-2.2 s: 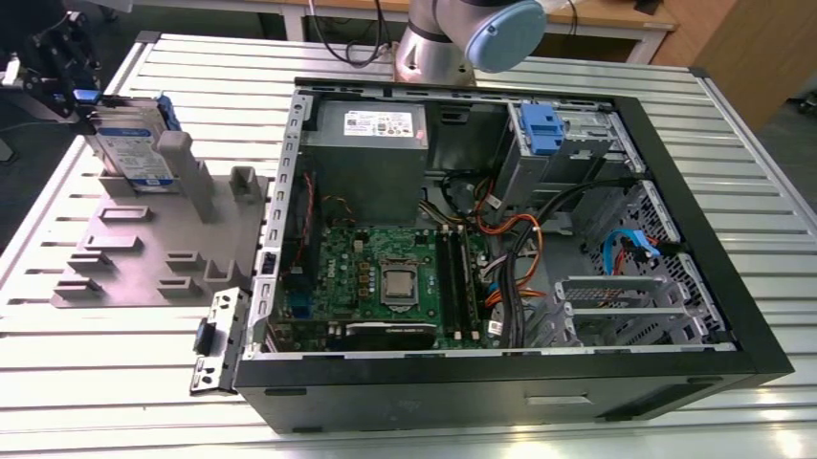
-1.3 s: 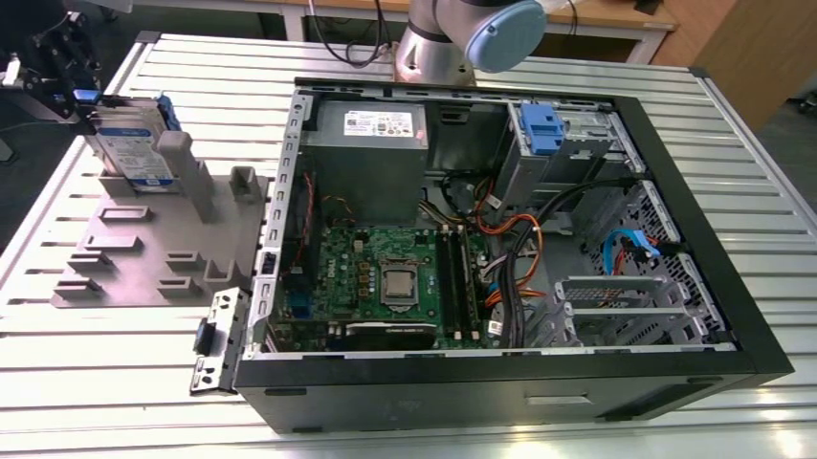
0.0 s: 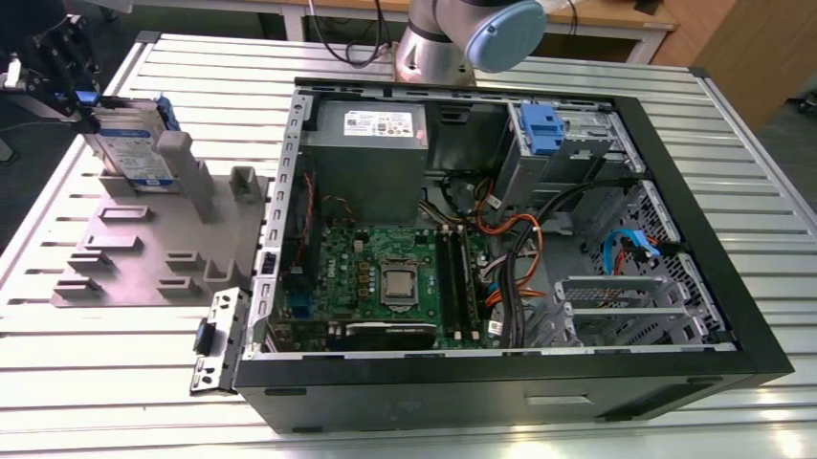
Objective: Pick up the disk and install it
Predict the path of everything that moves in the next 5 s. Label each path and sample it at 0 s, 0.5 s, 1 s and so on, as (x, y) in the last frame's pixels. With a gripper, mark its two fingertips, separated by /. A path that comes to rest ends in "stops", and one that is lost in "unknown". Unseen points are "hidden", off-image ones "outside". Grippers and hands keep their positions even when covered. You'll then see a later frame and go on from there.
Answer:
gripper: (98, 115)/(89, 130) (98, 114)/(89, 130) (97, 112)/(87, 128) (97, 111)/(87, 127) (95, 108)/(85, 124) (94, 108)/(84, 123) (94, 107)/(84, 123) (93, 105)/(83, 121) (91, 103)/(81, 119) stops

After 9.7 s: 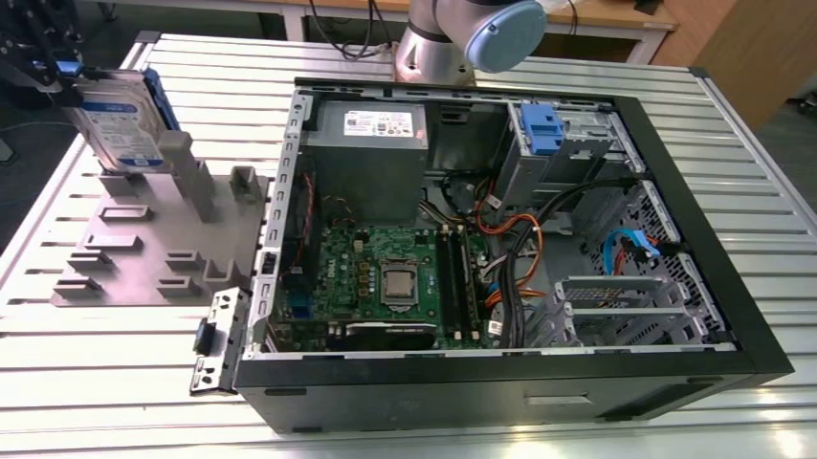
hard disk in blue caddy: (126, 120) (126, 119) (125, 118) (125, 117) (124, 116) (123, 111) (122, 109) stops
gripper: (82, 88)/(71, 104) (81, 86)/(70, 102) (80, 85)/(69, 101) (79, 84)/(68, 99) (79, 83)/(68, 98) (76, 77)/(64, 93) (75, 76)/(63, 92) (73, 74)/(62, 89) stops

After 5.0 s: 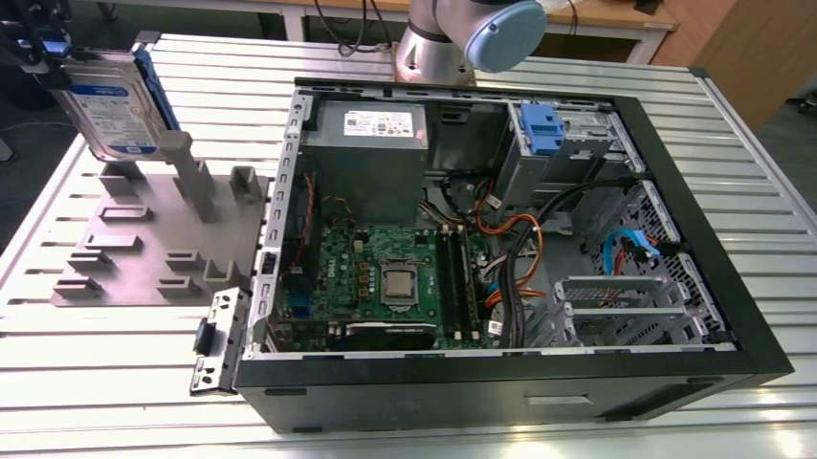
hard disk in blue caddy: (119, 105) (118, 103) (117, 101) (116, 99) (115, 98) (114, 96) (114, 94) stops
gripper: (71, 71)/(60, 86) (71, 70)/(60, 86) (71, 69)/(59, 85) (68, 65)/(56, 80) (67, 63)/(55, 78) (65, 61)/(53, 76) (64, 59)/(52, 74) (63, 57)/(51, 73) stops

